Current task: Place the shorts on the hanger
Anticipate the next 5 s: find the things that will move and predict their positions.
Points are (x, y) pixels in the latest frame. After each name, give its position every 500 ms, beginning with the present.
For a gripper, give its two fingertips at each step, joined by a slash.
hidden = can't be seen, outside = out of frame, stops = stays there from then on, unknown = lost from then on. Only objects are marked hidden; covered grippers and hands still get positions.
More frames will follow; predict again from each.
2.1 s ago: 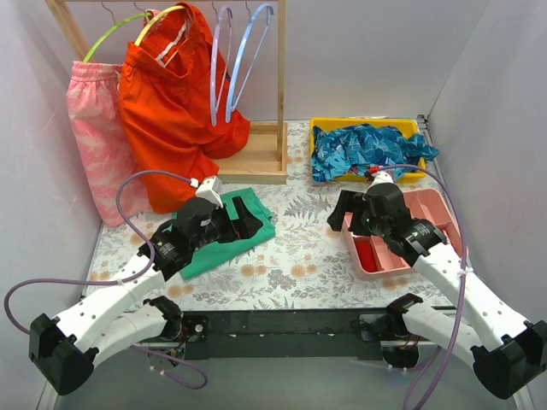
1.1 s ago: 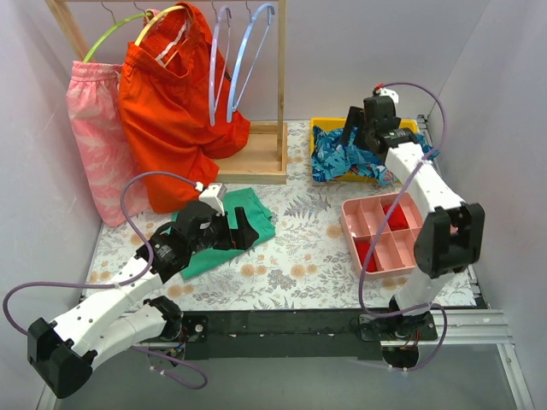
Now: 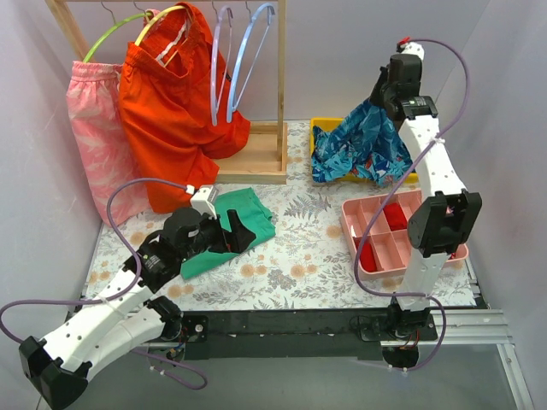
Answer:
blue leaf-print shorts: (369, 141) (377, 121) (385, 111) (389, 106) (375, 118) (331, 173) (252, 207) (289, 246) (289, 246) (288, 246) (273, 227)
robot's left gripper: (228, 232)/(255, 235) (228, 233)/(255, 235) (228, 232)/(255, 235) (228, 232)/(254, 235) (228, 232)/(254, 235) (218, 237)/(245, 229) (191, 233)/(216, 216) (200, 238)/(226, 221) (194, 222)/(214, 209) (208, 221)/(226, 213) (215, 217)/(217, 216)
robot's right gripper: (378, 94)/(378, 94) (396, 47)/(396, 47) (411, 10)/(411, 10) outside outside (281, 35)/(281, 35) (303, 134)/(303, 134) (323, 216)/(342, 218) (274, 239)/(293, 234) (248, 252)/(270, 243) (268, 241)/(268, 241)

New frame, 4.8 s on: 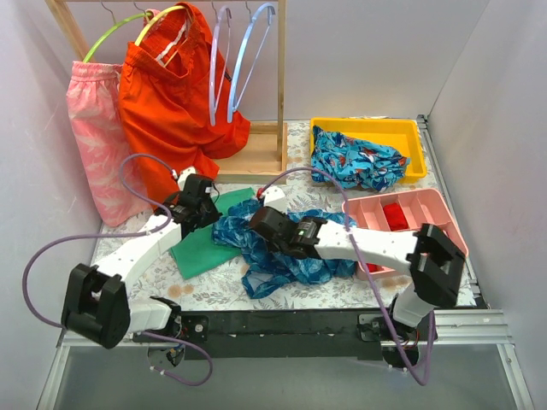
blue leaf-print shorts: (287, 246) (242, 186) (242, 202) (254, 235) (256, 242) (250, 239) stops
lilac hanger: (220, 61) (220, 61) (220, 61) (220, 61) (220, 61) (220, 61) (220, 61) (218, 59) (211, 53) (204, 61) (187, 107)
robot's left gripper: (212, 215)/(214, 214) (169, 124)/(171, 122) (177, 130)/(179, 129) (205, 232)/(222, 221) (213, 229)/(229, 223) (177, 69)/(208, 58) (208, 61)/(233, 59) (218, 64)/(222, 64) (208, 51)/(213, 51) (200, 64)/(205, 64) (182, 121)/(187, 121)
robot's right gripper: (272, 236)/(272, 236) (290, 135)/(290, 135) (296, 146)/(296, 146) (321, 252)/(321, 252) (317, 248)/(319, 247) (316, 247)/(318, 247) (315, 248)/(316, 248) stops

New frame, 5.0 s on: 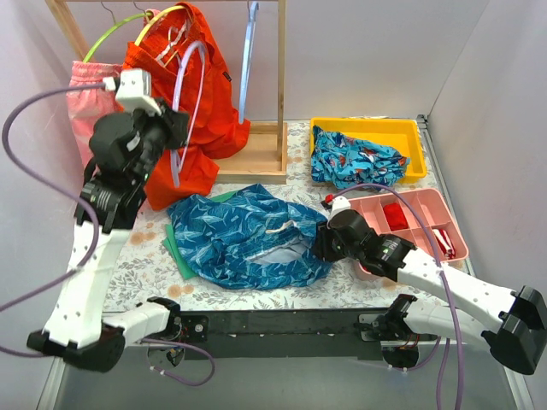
blue leaf-print shorts: (250, 239) (250, 239) (250, 239) (251, 239) (253, 238) (249, 229) (237, 216) (241, 218) (247, 220) (252, 225) (256, 228)
lilac hanger: (186, 108) (208, 197) (226, 244) (240, 261) (244, 249) (238, 229) (226, 210) (236, 213) (250, 213) (269, 221) (284, 232)
robot's left gripper: (182, 114)/(188, 113) (196, 209)/(200, 209) (213, 253)/(216, 255) (222, 268)/(224, 270) (233, 253)/(235, 255) (234, 240)/(236, 243) (226, 217)/(229, 220) (242, 223)/(245, 225) (251, 219)/(253, 222) (268, 230)/(270, 233) (282, 242)/(284, 245)
robot's right gripper: (312, 249)/(319, 247) (313, 250)/(327, 247) (316, 251)/(331, 248) (318, 248)/(323, 246) (316, 236)/(316, 236) (286, 189)/(286, 189) (246, 160)/(246, 160) (263, 194)/(275, 188) (301, 198)/(328, 200) (317, 186)/(334, 202) (314, 195)/(326, 210)

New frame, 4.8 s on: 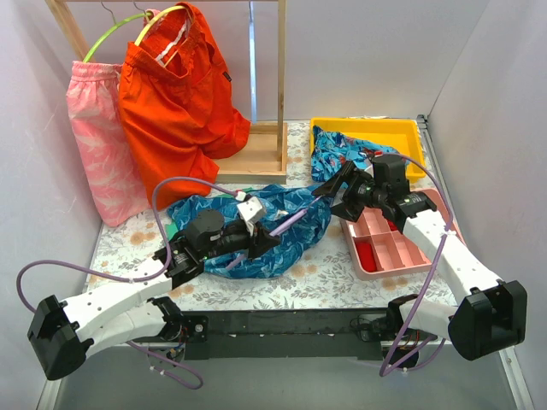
blue leaf-print shorts: (255, 229) (258, 225) (262, 223) (265, 222) (265, 222) (265, 222) (265, 223) (265, 224) (270, 220) (272, 216) (274, 213)
lilac hanger: (281, 228) (289, 241) (294, 250) (295, 254) (295, 255) (295, 255) (294, 247) (293, 234) (292, 216) (292, 204) (290, 199)
robot's left gripper: (279, 238)/(281, 241) (282, 238)/(289, 248) (251, 233)/(264, 234) (227, 246)/(241, 239) (237, 246)/(246, 237) (237, 248)/(245, 239) (236, 259)/(242, 253) (241, 253)/(242, 252) (236, 241)/(237, 240) (229, 231)/(231, 230) (226, 226)/(228, 226)
robot's right gripper: (313, 192)/(327, 209) (320, 206)/(320, 206) (324, 213)/(325, 214) (328, 216)/(329, 217) (328, 216)/(329, 217) (328, 216)/(329, 217) (327, 216)/(328, 217) (329, 202)/(330, 203) (333, 185)/(333, 186) (333, 177)/(334, 178) (335, 173)/(336, 174)

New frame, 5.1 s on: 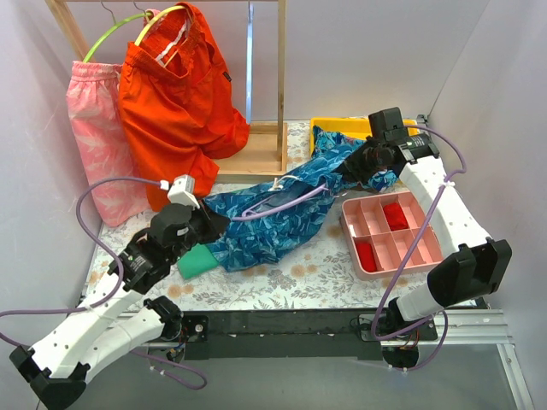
lilac hanger: (290, 197) (290, 194) (287, 191) (286, 192) (287, 197) (287, 201) stops
robot's left gripper: (227, 218)/(228, 218) (235, 212)/(237, 213) (217, 199)/(219, 200) (223, 194)/(225, 195) (250, 209)/(252, 210) (264, 214)/(269, 218) (253, 208)/(271, 221) (233, 213)/(253, 230) (233, 216)/(251, 235) (244, 215)/(256, 231) (263, 224)/(265, 228)
robot's right gripper: (335, 174)/(336, 175) (336, 171)/(336, 172) (333, 170)/(334, 171) (331, 172)/(332, 173) (327, 175)/(328, 177) (320, 189)/(321, 190) (316, 192)/(317, 193) (315, 190)/(316, 191) (314, 191)/(315, 192) (314, 189)/(315, 190) (313, 183)/(314, 184)

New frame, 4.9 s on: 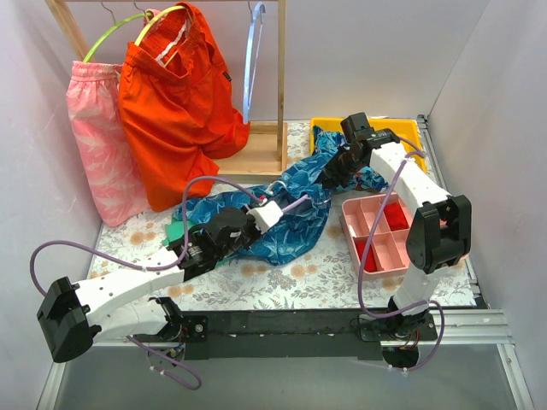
blue leaf-print shorts: (273, 214) (270, 218) (269, 220) (263, 214) (262, 215) (261, 215) (253, 204) (237, 206) (221, 218) (212, 221) (213, 216)
lilac hanger: (285, 205) (283, 199) (271, 198) (257, 182) (253, 181) (249, 180) (237, 172) (215, 169) (193, 178) (177, 178) (174, 171)
robot's left gripper: (256, 218)/(261, 224) (262, 223)/(266, 227) (254, 227)/(258, 230) (239, 212)/(244, 214) (234, 215)/(238, 217) (230, 214)/(234, 217) (215, 211)/(220, 214) (185, 209)/(190, 213) (169, 223)/(174, 226) (153, 219)/(158, 220) (161, 208)/(167, 208)
robot's right gripper: (314, 187)/(315, 188) (300, 161)/(316, 176) (307, 119)/(327, 127) (287, 181)/(305, 170) (279, 171)/(296, 164) (271, 167)/(288, 161) (283, 132)/(283, 132) (266, 135)/(273, 133) (240, 121)/(265, 113) (232, 116)/(260, 109) (218, 102)/(249, 97)

